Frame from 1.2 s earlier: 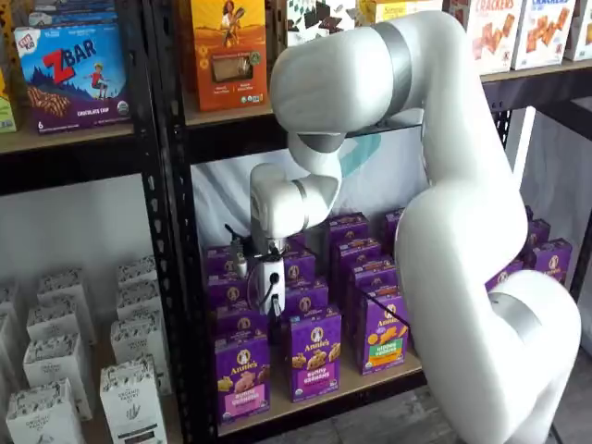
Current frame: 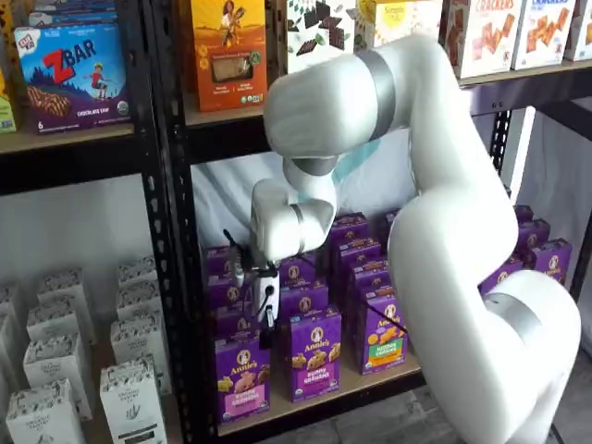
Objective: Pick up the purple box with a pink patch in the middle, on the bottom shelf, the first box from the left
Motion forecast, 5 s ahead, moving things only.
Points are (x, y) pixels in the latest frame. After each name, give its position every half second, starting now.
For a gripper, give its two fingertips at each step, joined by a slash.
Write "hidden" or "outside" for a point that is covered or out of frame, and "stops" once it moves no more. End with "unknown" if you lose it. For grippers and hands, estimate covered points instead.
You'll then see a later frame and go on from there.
robot gripper: (265, 349)/(258, 327) (264, 354)/(256, 334) (263, 362)/(255, 340) (262, 368)/(254, 345) (262, 371)/(253, 348) (261, 372)/(253, 350) (260, 373)/(253, 352) (261, 372)/(254, 355) (261, 373)/(255, 357) stops

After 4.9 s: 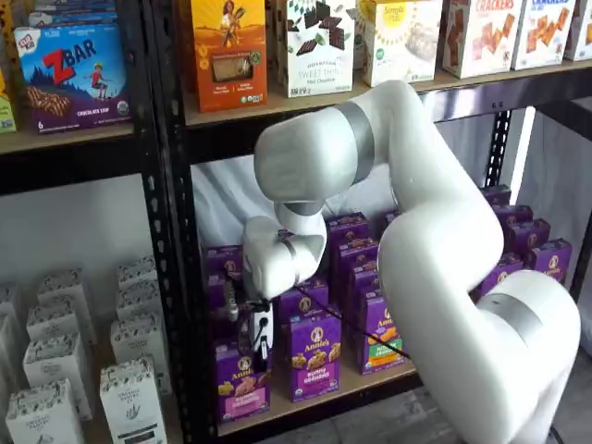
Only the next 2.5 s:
purple box with pink patch: (242, 380) (244, 380) (246, 381) (252, 379) (261, 372) (273, 365)
robot gripper: (260, 372)/(255, 360) (262, 371)/(257, 360) (264, 370)/(259, 359) (270, 367)/(265, 356) (282, 357)/(276, 347) (294, 350)/(288, 339)

